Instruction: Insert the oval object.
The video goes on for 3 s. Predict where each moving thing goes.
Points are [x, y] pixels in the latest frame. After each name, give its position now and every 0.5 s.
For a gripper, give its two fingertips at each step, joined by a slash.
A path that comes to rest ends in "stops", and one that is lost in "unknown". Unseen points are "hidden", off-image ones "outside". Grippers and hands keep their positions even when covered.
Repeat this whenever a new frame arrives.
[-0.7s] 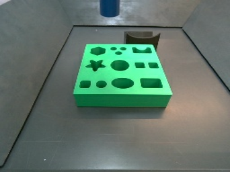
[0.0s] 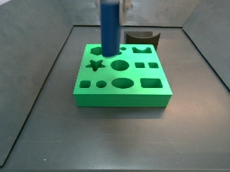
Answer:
blue oval peg: [110, 28] [121, 55] [127, 63] [130, 65] [125, 67] [121, 70] [122, 81]
robot gripper: [123, 24]/[102, 19] [134, 52]/[113, 42] [138, 64]/[120, 51] [139, 69]/[125, 55] [130, 72]/[122, 58] [123, 75]/[120, 61] [122, 87]/[121, 74]

